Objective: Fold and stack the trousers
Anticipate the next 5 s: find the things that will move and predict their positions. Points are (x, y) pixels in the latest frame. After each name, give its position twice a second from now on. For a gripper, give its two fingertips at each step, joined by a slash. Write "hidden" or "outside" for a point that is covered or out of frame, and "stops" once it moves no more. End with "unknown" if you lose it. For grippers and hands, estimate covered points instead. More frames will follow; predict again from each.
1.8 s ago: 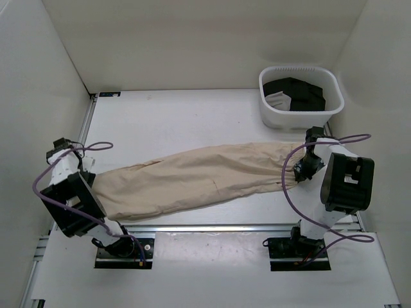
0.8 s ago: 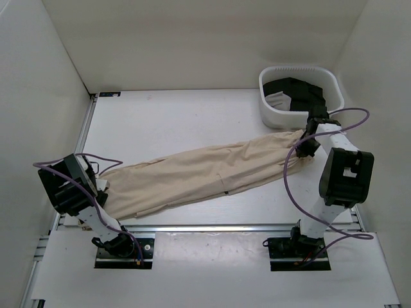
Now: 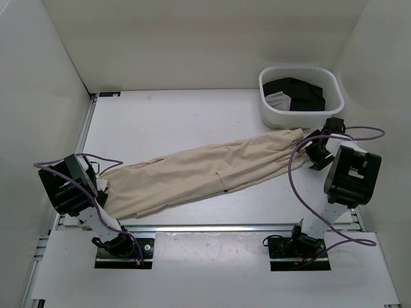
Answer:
beige trousers: (198, 174) (198, 175) (203, 179) (204, 179) (205, 179) (208, 179) (201, 181) (195, 182) stops
robot's left gripper: (83, 223)/(96, 224) (83, 222)/(95, 223) (78, 205)/(91, 206) (80, 205)/(93, 207) (81, 206)/(93, 207) (96, 180)/(109, 183) (112, 188)/(124, 193) (114, 188)/(124, 194) (114, 187)/(124, 192) (119, 168)/(130, 173) (111, 133)/(125, 139)
robot's right gripper: (299, 151)/(311, 167) (306, 159)/(306, 159) (307, 180)/(318, 197) (307, 171)/(318, 191) (308, 186)/(308, 187) (337, 167)/(337, 167) (258, 157)/(258, 157) (219, 175)/(219, 175) (202, 188)/(204, 188) (168, 187)/(189, 182) (262, 186)/(262, 186)

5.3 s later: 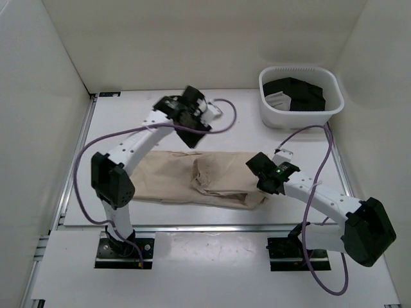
beige trousers: (194, 179) (196, 179) (198, 180) (198, 180) (198, 180) (198, 180) (209, 177) (220, 174) (270, 164) (270, 168) (268, 168)
robot's left gripper: (188, 139)/(194, 147) (188, 178)/(191, 182) (184, 164)/(189, 169) (195, 177)/(199, 184) (191, 179)/(196, 185) (191, 178)/(196, 184) (191, 177)/(196, 184) (184, 158)/(196, 172) (165, 159)/(180, 170) (191, 162)/(202, 170) (181, 153)/(193, 162)
robot's right gripper: (267, 186)/(267, 186) (270, 198)/(270, 198) (268, 165)/(290, 175) (263, 183)/(277, 191) (266, 168)/(283, 177) (255, 175)/(270, 182) (258, 182)/(258, 182) (282, 169)/(282, 169) (300, 136)/(300, 136) (247, 157)/(247, 157) (232, 157)/(254, 162)

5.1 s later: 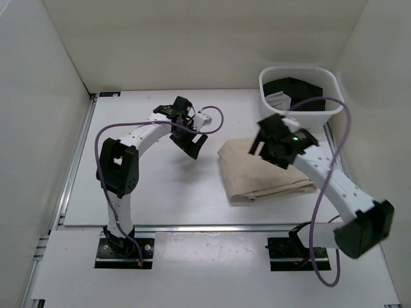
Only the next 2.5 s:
beige trousers: (267, 168) (263, 167) (239, 162) (210, 157) (206, 157) (206, 157)
robot's left gripper: (185, 148)/(197, 158) (228, 174)/(235, 189) (192, 165)/(202, 179) (150, 157)/(162, 170) (123, 127)/(140, 139) (82, 165)/(104, 165)
robot's right gripper: (253, 154)/(274, 163) (287, 170)/(301, 181) (248, 168)/(262, 176) (223, 161)/(237, 171) (236, 133)/(256, 146) (298, 150)/(320, 167)

